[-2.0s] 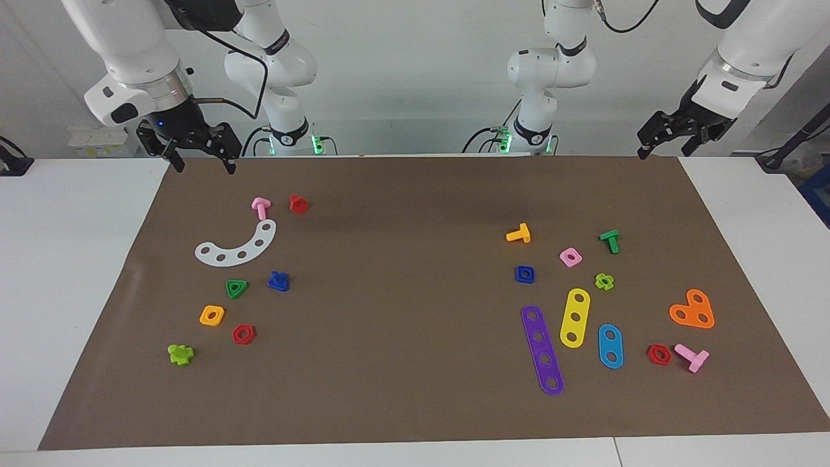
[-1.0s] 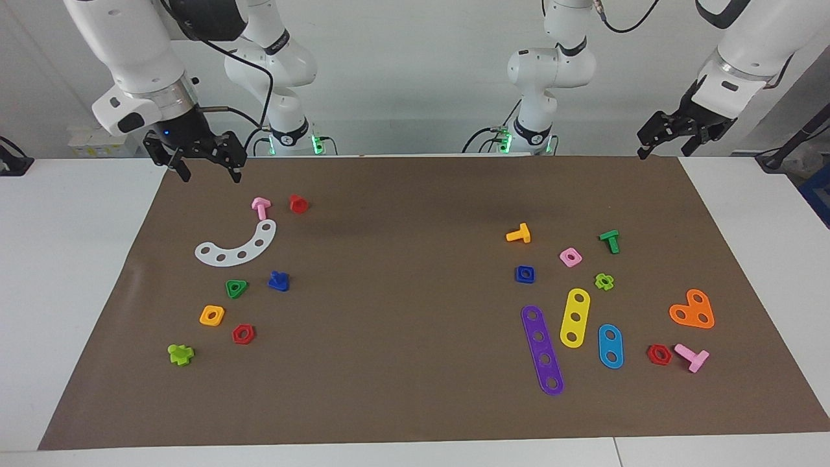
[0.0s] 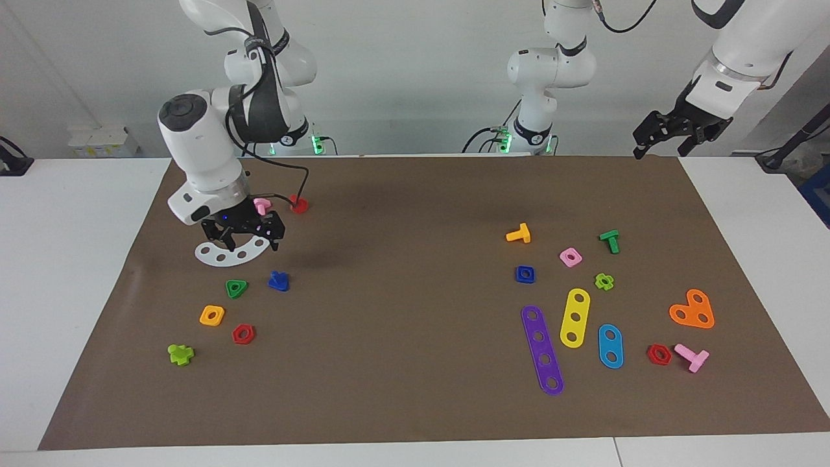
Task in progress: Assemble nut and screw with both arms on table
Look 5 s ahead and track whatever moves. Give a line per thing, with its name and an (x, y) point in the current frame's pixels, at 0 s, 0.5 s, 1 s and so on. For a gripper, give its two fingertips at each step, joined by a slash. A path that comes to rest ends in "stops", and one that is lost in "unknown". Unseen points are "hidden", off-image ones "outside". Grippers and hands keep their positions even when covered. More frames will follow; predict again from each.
blue screw: (279, 280) (279, 280) (279, 280) (283, 280) (319, 279) (363, 275) (408, 271) (419, 271) stops
blue square nut: (525, 274) (525, 274) (525, 274) (525, 274) (525, 274) (525, 274) (525, 275) (524, 273) (483, 264) (441, 258) (422, 258)
robot's left gripper: (641, 155)/(682, 151) (634, 159)/(676, 157) (604, 188)/(645, 189) (536, 235)/(573, 241) (524, 257)/(558, 263) (510, 266)/(541, 272) (515, 270)/(541, 275) (519, 271)/(536, 274) (476, 262)/(494, 263) (419, 251)/(437, 252) (408, 253)/(425, 255)
robot's right gripper: (234, 248)/(274, 247) (254, 272)/(290, 270) (261, 275)/(287, 272) (274, 276)/(281, 275) (331, 267)/(338, 268) (379, 259)/(386, 260) (415, 262)/(421, 263) (389, 263)/(416, 268) (303, 240)/(342, 248) (229, 213)/(271, 218) (198, 189)/(244, 192)

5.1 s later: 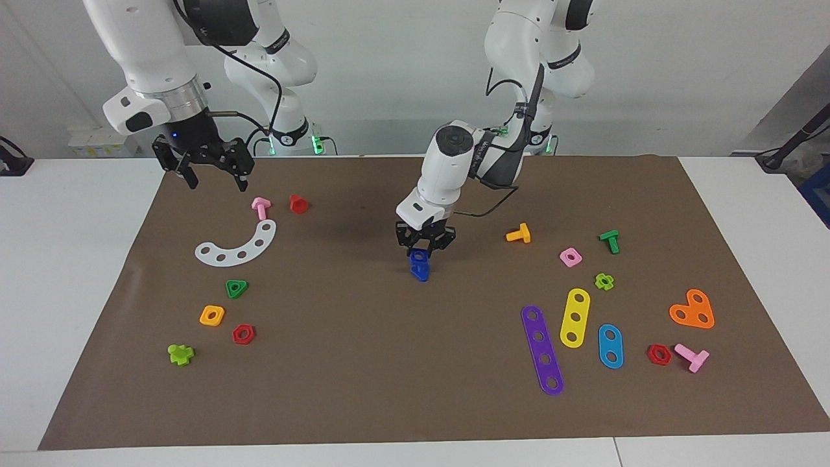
robot's left gripper: (408, 254)/(426, 256) (412, 258)/(430, 260) (413, 261)/(431, 263) (413, 261)/(431, 263) (411, 258)/(428, 259) (407, 256)/(427, 258) (412, 252)/(447, 253) (501, 205)/(541, 210) (573, 150)/(615, 151) (600, 165)/(644, 167) (607, 170)/(649, 170)

